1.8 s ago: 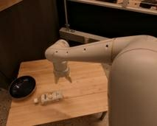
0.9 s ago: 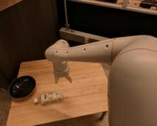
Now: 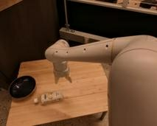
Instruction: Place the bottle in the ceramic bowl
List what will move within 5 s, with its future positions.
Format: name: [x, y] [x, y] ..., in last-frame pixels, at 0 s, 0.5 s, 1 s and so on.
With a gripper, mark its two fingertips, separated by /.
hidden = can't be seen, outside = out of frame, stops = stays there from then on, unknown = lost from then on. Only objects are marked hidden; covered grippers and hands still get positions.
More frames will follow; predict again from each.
robot's right gripper: [55, 82]/[71, 80] [55, 82]/[71, 80] [55, 82]/[71, 80] [55, 82]/[71, 80] [55, 82]/[71, 80] [55, 82]/[71, 80] [55, 81]/[69, 76] [52, 81]/[64, 72] [52, 82]/[62, 72] [51, 86]/[54, 73] [51, 88]/[50, 74]

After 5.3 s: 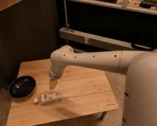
clear plastic bottle with white cap: [50, 98] [50, 98] [50, 98] [50, 98] [50, 98] [50, 98] [49, 98] [45, 93] [35, 84] [24, 82] [19, 86]
robot's right gripper: [50, 89]/[48, 75] [47, 96]/[43, 82] [49, 102]/[45, 89] [51, 106]/[47, 92] [50, 105]/[46, 92] [48, 104]/[44, 91] [46, 101]/[44, 96] [41, 94]/[41, 93] [32, 83]/[32, 82] [19, 82]/[18, 82] [11, 90]/[10, 88]

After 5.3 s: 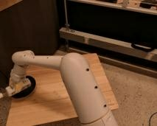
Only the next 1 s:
robot's right gripper: [11, 90]/[10, 89] [12, 91]/[9, 88] [15, 94]/[7, 84]

